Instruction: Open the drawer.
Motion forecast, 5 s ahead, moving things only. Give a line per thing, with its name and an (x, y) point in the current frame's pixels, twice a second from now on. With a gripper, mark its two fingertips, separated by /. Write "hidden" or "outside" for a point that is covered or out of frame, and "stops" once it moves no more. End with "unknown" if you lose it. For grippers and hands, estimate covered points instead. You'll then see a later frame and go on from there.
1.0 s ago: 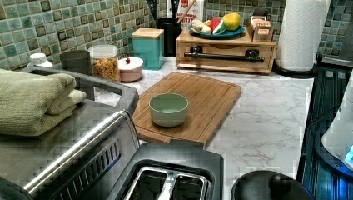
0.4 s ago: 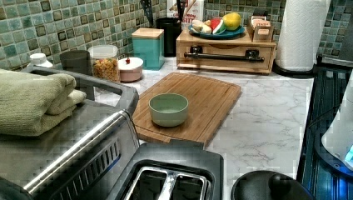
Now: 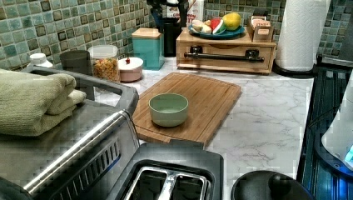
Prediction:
black robot gripper: (161, 33)/(184, 27) (181, 36)/(193, 29) (198, 35)/(207, 30) (210, 46)/(216, 37) (217, 55)/(221, 44) (217, 63)/(221, 50) (216, 67)/(221, 54) (217, 70)/(222, 57) (220, 75)/(223, 60) (222, 79)/(224, 64) (222, 85)/(224, 69)

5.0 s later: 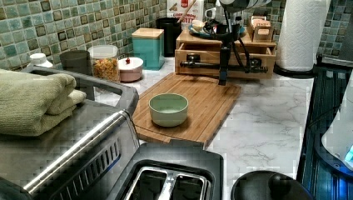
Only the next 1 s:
black robot gripper: (222, 85)/(224, 69) (221, 97)/(223, 80) (220, 99)/(223, 82)

